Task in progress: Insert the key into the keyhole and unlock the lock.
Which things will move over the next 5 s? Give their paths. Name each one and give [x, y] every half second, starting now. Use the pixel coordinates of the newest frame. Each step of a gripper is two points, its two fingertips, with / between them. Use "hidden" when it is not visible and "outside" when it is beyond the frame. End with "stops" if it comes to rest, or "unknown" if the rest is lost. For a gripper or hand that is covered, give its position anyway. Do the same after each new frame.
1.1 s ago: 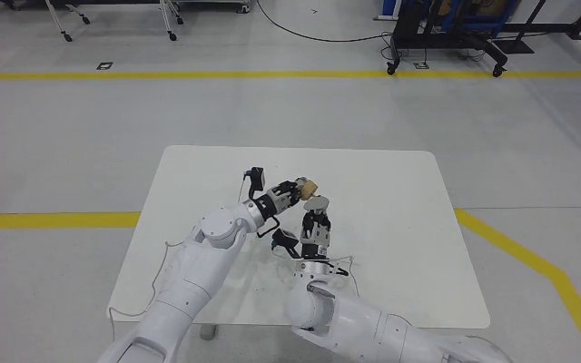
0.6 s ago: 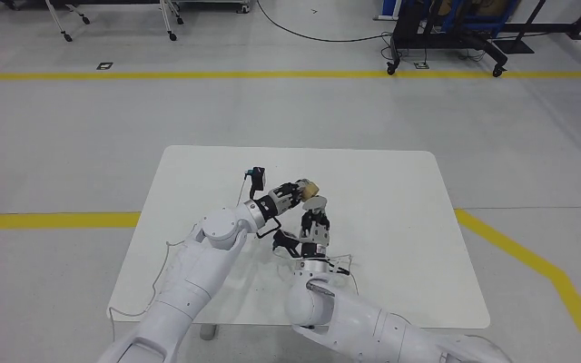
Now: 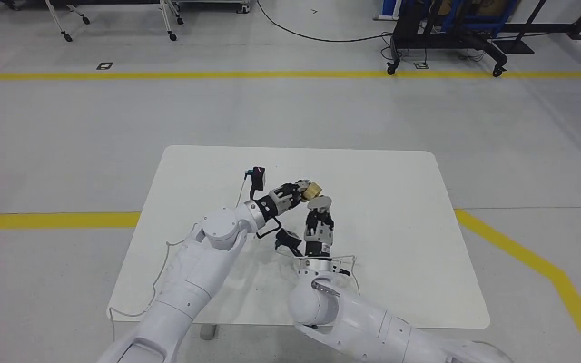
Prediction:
brass padlock: [310, 190] [311, 190] [310, 190] [308, 192] [301, 185] [301, 185] [303, 190] [305, 194] [309, 201] [309, 199] [304, 190]
small silver key: hidden hidden hidden hidden [310, 198] [309, 197] [310, 202] [312, 207] [316, 214] [315, 209] [311, 199]
robot's left gripper: [311, 184]/[311, 183] [310, 183]/[310, 183] [310, 184]/[310, 183] [310, 185]/[310, 184] [304, 177]/[304, 177] [303, 177]/[303, 177] [303, 182]/[303, 181] [306, 186]/[306, 186] [316, 199]/[316, 199] [307, 186]/[307, 186] [305, 185]/[305, 185]
robot's right gripper: [324, 195]/[322, 194] [330, 198]/[321, 191] [327, 199]/[318, 190] [329, 200]/[323, 190] [331, 207]/[336, 194] [346, 216]/[366, 186] [329, 236]/[355, 190] [325, 237]/[328, 222] [314, 226]/[314, 226] [315, 224]/[320, 207] [314, 217]/[324, 197]

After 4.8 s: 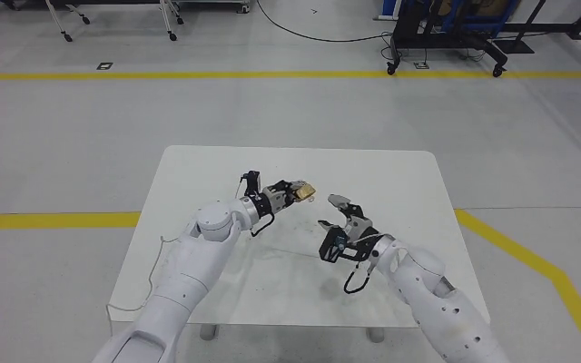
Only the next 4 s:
brass padlock: [303, 189] [305, 191] [306, 193] [307, 196] [310, 196] [314, 197] [318, 199] [312, 226] [312, 231]
small silver key: [310, 198] [311, 201] [312, 203] [313, 206] [317, 206] [325, 205] [330, 204] [320, 234] [321, 237]
robot's left gripper: [304, 185]/[304, 183] [305, 186]/[305, 186] [307, 187]/[307, 187] [309, 189]/[309, 189] [313, 189]/[313, 189] [313, 188]/[313, 188] [313, 190]/[313, 190] [309, 218]/[310, 218] [292, 228]/[322, 217]
robot's right gripper: [319, 223]/[335, 192] [310, 214]/[319, 196] [310, 211]/[316, 198] [314, 204]/[314, 203] [314, 205]/[314, 205] [321, 203]/[321, 202] [326, 208]/[339, 191] [358, 213]/[397, 178] [360, 213]/[399, 178]

